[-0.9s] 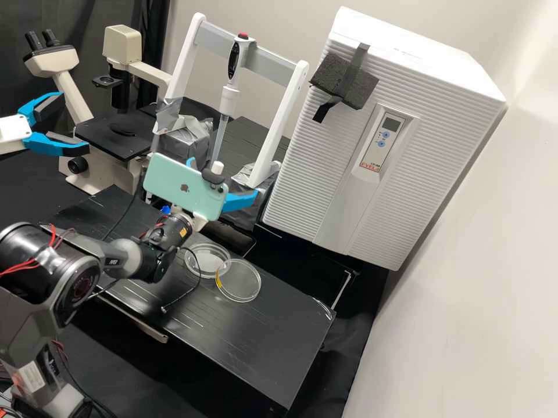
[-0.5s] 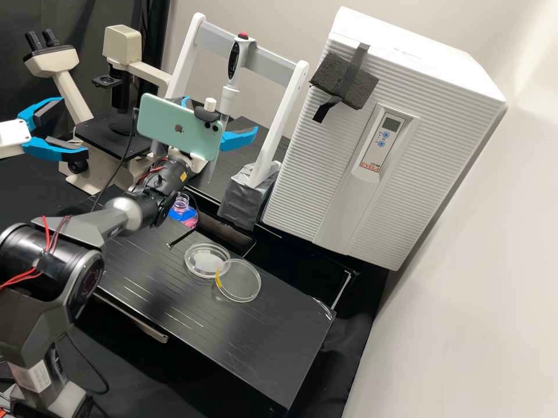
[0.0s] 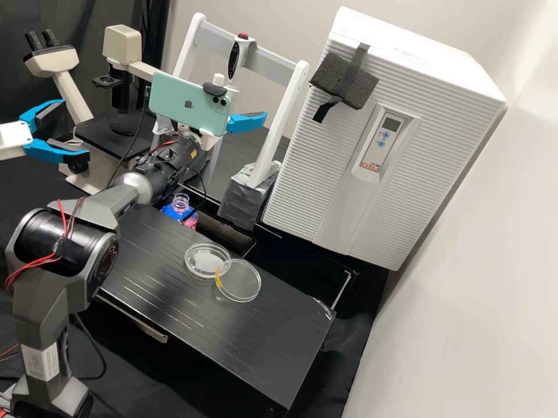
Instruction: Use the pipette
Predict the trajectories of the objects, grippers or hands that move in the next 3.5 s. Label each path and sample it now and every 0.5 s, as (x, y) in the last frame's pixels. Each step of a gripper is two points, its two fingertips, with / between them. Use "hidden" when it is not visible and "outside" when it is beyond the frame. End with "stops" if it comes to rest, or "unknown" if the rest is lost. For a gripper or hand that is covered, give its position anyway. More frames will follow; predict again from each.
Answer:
white pipette: (228, 101) (228, 101) (228, 101) (228, 101) (228, 101) (227, 100) (225, 98) (224, 91)
robot's left gripper: (75, 153)/(56, 106) (77, 150)/(58, 105) (77, 150)/(58, 105) (74, 147)/(59, 109) (67, 140)/(55, 102) stops
robot's right gripper: (257, 111)/(208, 89) (247, 96)/(228, 87) (243, 97)/(224, 88) (243, 97)/(224, 88) (243, 96)/(224, 88) (243, 96)/(224, 88) (239, 94)/(220, 86) (242, 81)/(222, 72)

